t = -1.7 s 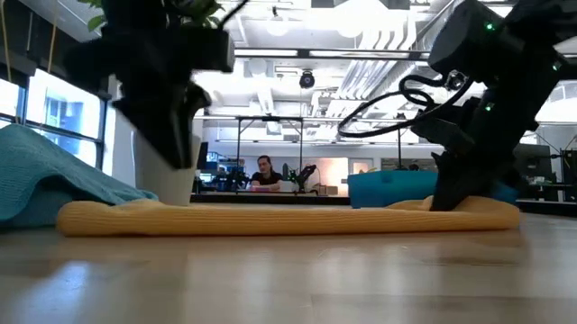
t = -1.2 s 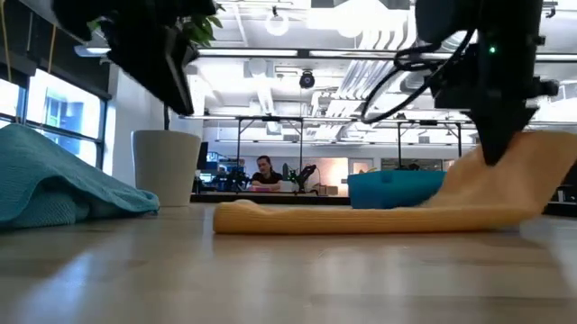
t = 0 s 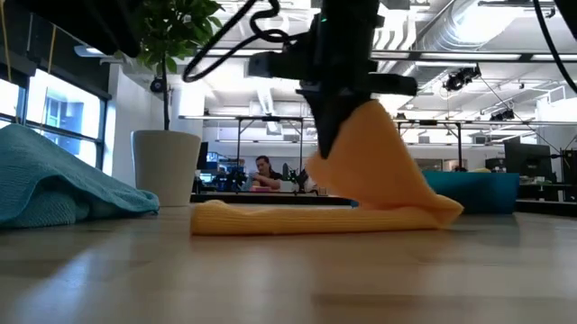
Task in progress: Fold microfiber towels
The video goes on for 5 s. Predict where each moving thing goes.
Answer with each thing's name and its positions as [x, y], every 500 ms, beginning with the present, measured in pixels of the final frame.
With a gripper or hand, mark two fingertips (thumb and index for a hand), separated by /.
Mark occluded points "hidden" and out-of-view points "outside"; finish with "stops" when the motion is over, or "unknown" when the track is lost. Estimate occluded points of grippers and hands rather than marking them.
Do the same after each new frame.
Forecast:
orange microfiber towel: [344, 187] [314, 189] [307, 198] [305, 210] [305, 213] [305, 213] [301, 210] [299, 209] [280, 207] [255, 205] [257, 219]
robot's left gripper: [137, 42]/[118, 39] [124, 50]/[106, 49] [121, 51]/[103, 49] stops
robot's right gripper: [328, 155]/[328, 155] [275, 161]/[275, 161] [256, 156]/[263, 157] [235, 153]/[251, 157] [237, 204]/[246, 198] [246, 209]/[249, 207] [246, 198]/[246, 198] [245, 190]/[251, 190] [221, 173]/[222, 173] [190, 148]/[192, 150] [221, 167]/[227, 169]

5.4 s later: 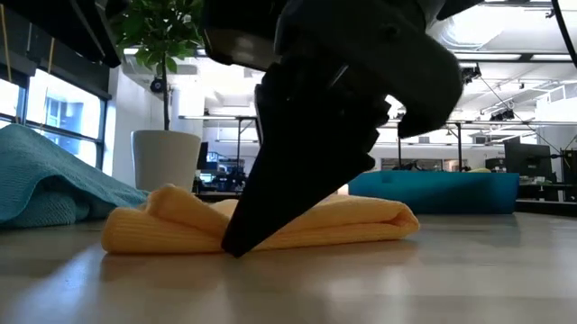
orange microfiber towel: [258, 221] [263, 218] [296, 195] [347, 158] [403, 115] [408, 105] [419, 112] [429, 123] [392, 112] [366, 95] [358, 88]
robot's left gripper: [117, 52]/[102, 46] [117, 52]/[103, 46] [116, 52]/[102, 46] [115, 52]/[101, 46] [115, 52]/[100, 46] [118, 52]/[105, 46] [148, 47]/[142, 44] [210, 44]/[212, 43] [299, 4]/outside outside [350, 18]/[365, 21]
robot's right gripper: [231, 238]/[237, 229] [232, 233]/[234, 230] [274, 195]/[274, 195] [347, 111]/[347, 111] [395, 70]/[395, 70] [406, 66]/[406, 66] [415, 76]/[415, 76] [423, 85]/[423, 85] [381, 70]/[381, 70] [360, 48]/[360, 48] [355, 44]/[355, 44]

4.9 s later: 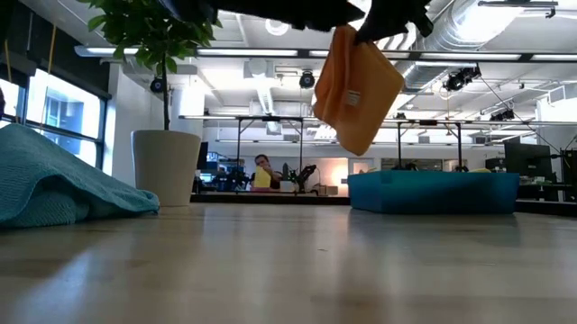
orange microfiber towel: [358, 88] [357, 88] [357, 89] [358, 89] [357, 70] [345, 35] [335, 4] hidden hidden hidden hidden
robot's left gripper: [350, 8]/[364, 10] [326, 62]/[342, 69] [333, 64]/[347, 70] [340, 67]/[340, 68] [347, 48]/[347, 48] [336, 7]/[336, 7] outside outside outside outside outside
robot's right gripper: [355, 43]/[355, 43] [355, 44]/[355, 44] [351, 43]/[351, 43] [357, 51]/[358, 51] [399, 59]/[404, 63] [396, 89]/[398, 85] [369, 16]/[375, 17] outside outside outside outside

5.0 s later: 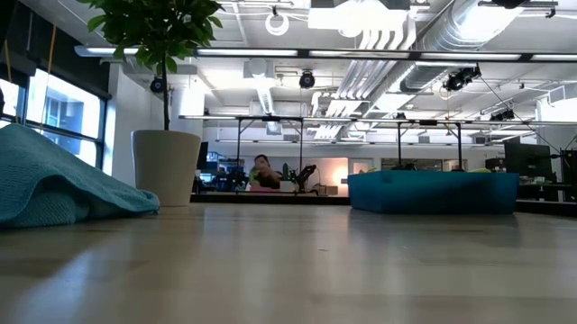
orange microfiber towel: hidden hidden [317, 11] [311, 39] [320, 59] [377, 81] [409, 111] [428, 129] [443, 135] [436, 142] [420, 163]
hand on the right: outside outside outside outside outside outside outside outside outside [469, 8]/[544, 63] [325, 11]/[464, 99]
robot's left gripper: outside outside outside [312, 6]/[312, 6] [318, 36]/[318, 36] [374, 59]/[374, 59] [405, 82]/[405, 82] [421, 82]/[421, 82] [431, 103]/[432, 104] [422, 117]/[423, 118] [403, 158]/[403, 159]
robot's right gripper: outside outside [357, 28]/[365, 26] [406, 142]/[410, 141] [456, 160]/[457, 162] outside outside outside outside outside outside/[571, 153]

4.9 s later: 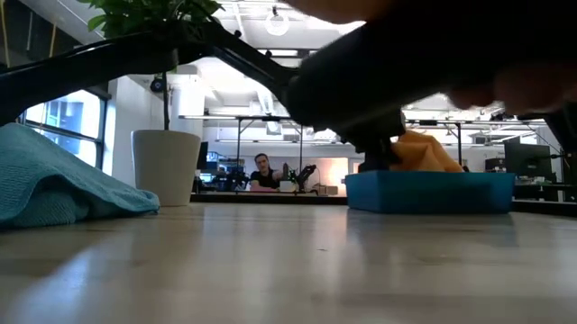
orange microfiber towel: [422, 163] [413, 162] [400, 163] [386, 166] [378, 169] [373, 169] [367, 170] stops
teal plastic tray: [429, 192] [416, 192] [408, 192] [403, 191] [392, 191] [385, 191] [377, 191] stops
robot's left gripper: [400, 156]/[400, 157] [408, 160]/[408, 160] [381, 162]/[381, 162] [368, 167]/[365, 171] [359, 161]/[350, 166] [325, 109]/[315, 108] outside outside outside outside outside
robot's right gripper: outside/[575, 152] outside/[568, 153] [572, 143]/[563, 153] [569, 142]/[560, 152] [531, 149]/[523, 155] [434, 132]/[437, 130] [380, 145]/[388, 145] [348, 159]/[355, 163] [364, 80]/[366, 82] [391, 109]/[393, 109] [416, 112]/[417, 114]

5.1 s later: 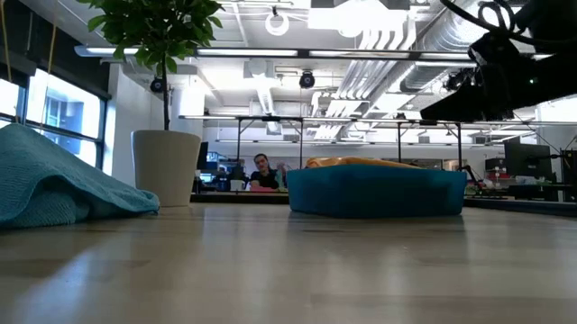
blue microfiber towel: [56, 184] [56, 184] [56, 184] [56, 184] [56, 198] [106, 200] [194, 205] [253, 205] [284, 205] [284, 205] [272, 207]
robot's left gripper: outside outside [212, 5]/outside [124, 106]/[112, 101] [68, 197]/[58, 201] [151, 193]/[145, 193] [227, 210]/[225, 211] [295, 202]/[297, 204] [371, 149]/[377, 147] [369, 128]/[375, 121] [274, 180]/[278, 177]
robot's right gripper: [419, 114]/[420, 116] [422, 121]/[424, 124] [425, 131]/[426, 134] [430, 145]/[430, 146] [440, 165]/[439, 164] [444, 172]/[443, 171] [444, 173]/[443, 171] [444, 173]/[443, 171] [444, 173]/[443, 171] [444, 173]/[443, 171] [425, 141]/[428, 147]

